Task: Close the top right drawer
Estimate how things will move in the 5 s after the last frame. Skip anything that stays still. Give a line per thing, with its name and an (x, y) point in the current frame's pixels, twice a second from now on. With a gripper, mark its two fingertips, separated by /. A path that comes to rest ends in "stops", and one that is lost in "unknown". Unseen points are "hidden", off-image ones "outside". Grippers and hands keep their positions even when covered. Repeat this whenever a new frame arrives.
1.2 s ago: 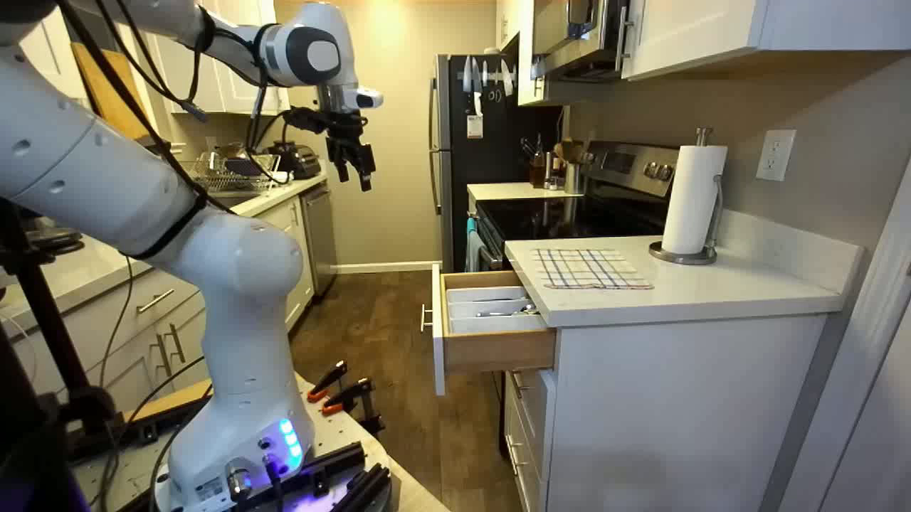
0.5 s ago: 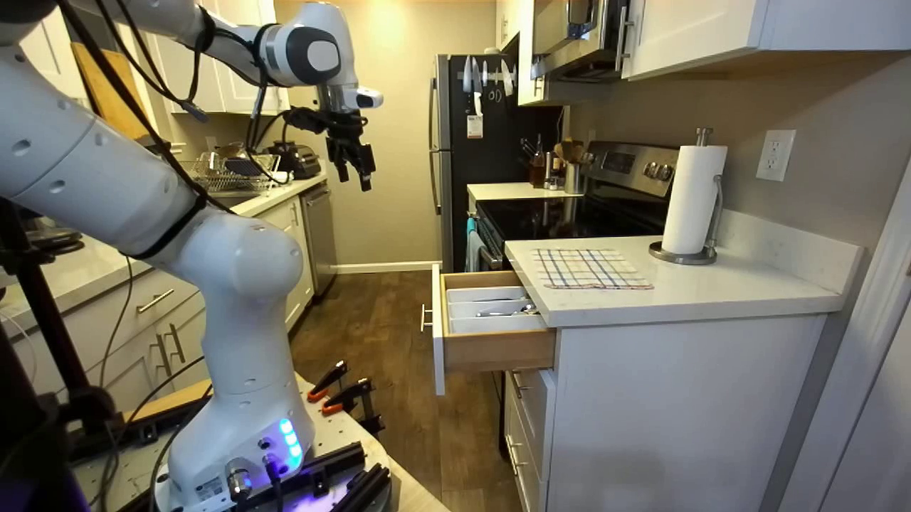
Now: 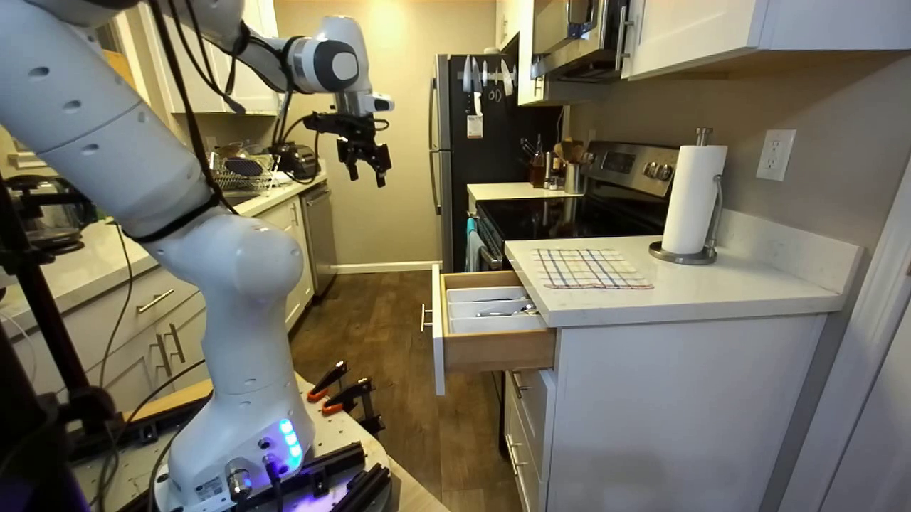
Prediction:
gripper: (381, 187)/(356, 181) (402, 185)/(374, 184) (421, 205)/(391, 204) (425, 222)/(396, 220) (425, 221)/(396, 219) (419, 225)/(390, 223) (405, 245)/(377, 242) (415, 265)/(387, 261) (418, 279)/(391, 274) (431, 278)/(403, 276) (443, 276)/(415, 276)

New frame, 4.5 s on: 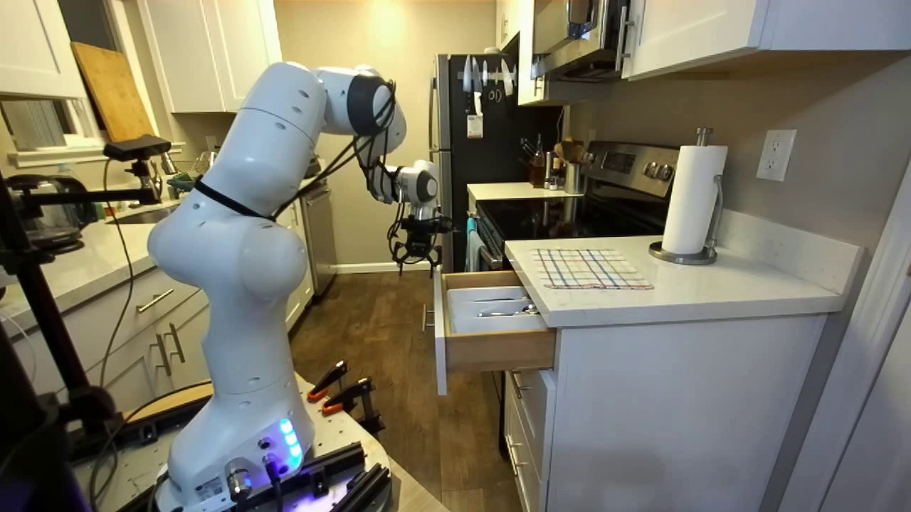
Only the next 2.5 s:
white wooden drawer with cutlery tray: (488, 321) (500, 321) (511, 321) (538, 320) (564, 319) (568, 319)
gripper: (430, 278)/(402, 276) (442, 276)/(415, 276) (455, 278)/(427, 278) (484, 272)/(456, 271) (462, 250)/(435, 244) (417, 244)/(390, 237)

